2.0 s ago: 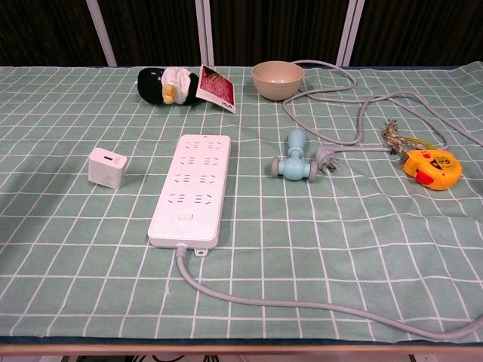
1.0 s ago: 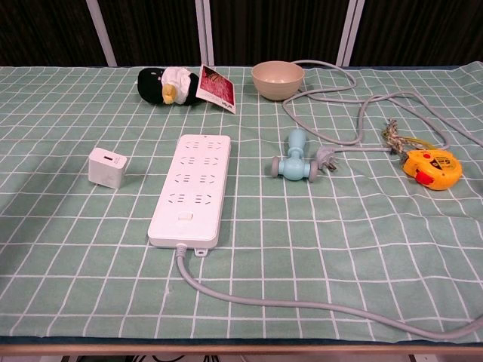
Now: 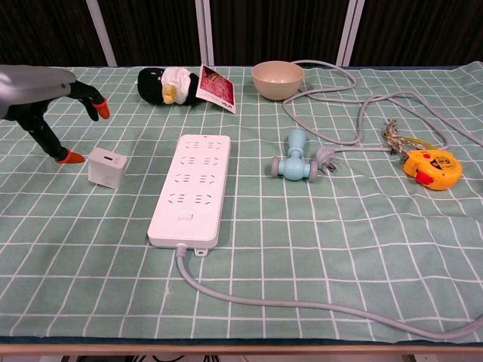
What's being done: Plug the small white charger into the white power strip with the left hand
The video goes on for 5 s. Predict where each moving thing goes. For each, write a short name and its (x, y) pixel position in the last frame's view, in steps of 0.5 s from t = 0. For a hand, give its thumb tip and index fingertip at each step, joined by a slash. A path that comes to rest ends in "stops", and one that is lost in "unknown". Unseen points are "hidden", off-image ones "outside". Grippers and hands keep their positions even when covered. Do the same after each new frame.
small white charger: (107, 168) (107, 168) (109, 168) (116, 157) (138, 114) (175, 114) (185, 126) (188, 134) (194, 140) (197, 142) (195, 147)
left robot hand: (83, 159)/(106, 117) (101, 173)/(117, 145) (111, 176)/(123, 156) (119, 160)/(126, 145) (142, 116)/(149, 98) (180, 115)/(185, 98) (190, 126)/(194, 110) (193, 134)/(196, 119) (199, 140)/(202, 125) (202, 142)/(205, 127) (200, 148)/(203, 133)

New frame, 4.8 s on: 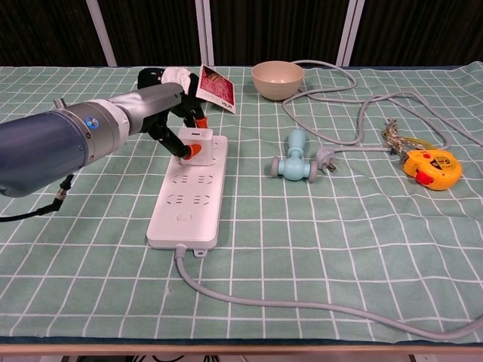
small white charger: (195, 146) (195, 149) (189, 150) (182, 152) (179, 152) stops
white power strip: (190, 192) (188, 193) (182, 196) (175, 198) stops
left robot hand: (201, 147)/(204, 132) (199, 149)/(202, 134) (192, 152)/(196, 136) (180, 172)/(189, 130) (183, 151)/(192, 99) (211, 96)/(193, 70) (230, 84)/(199, 76) (234, 104)/(208, 94) (229, 117)/(204, 107) (222, 126)/(198, 117) (220, 129)/(195, 119)

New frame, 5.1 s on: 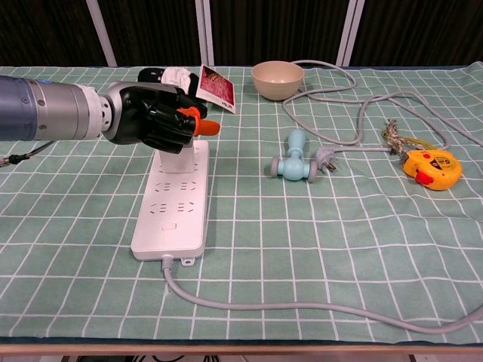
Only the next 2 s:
left robot hand: (219, 129)/(194, 120) (214, 130)/(189, 121) (212, 117)/(190, 109) (169, 78)/(166, 52) (34, 118)/(66, 21)

